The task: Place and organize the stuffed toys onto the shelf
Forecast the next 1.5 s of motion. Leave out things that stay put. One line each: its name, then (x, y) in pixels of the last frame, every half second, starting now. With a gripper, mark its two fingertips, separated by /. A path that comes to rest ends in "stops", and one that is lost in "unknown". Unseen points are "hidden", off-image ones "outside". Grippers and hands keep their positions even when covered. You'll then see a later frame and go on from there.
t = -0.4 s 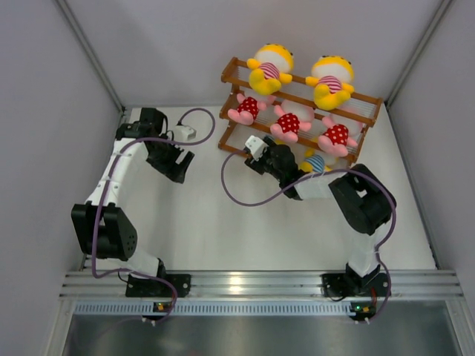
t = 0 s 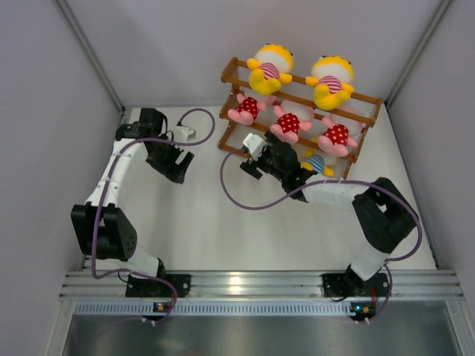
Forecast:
robot's right gripper: (249, 162)/(265, 141) (250, 135)/(275, 113) (391, 93)/(427, 105) (388, 157)/(417, 173)

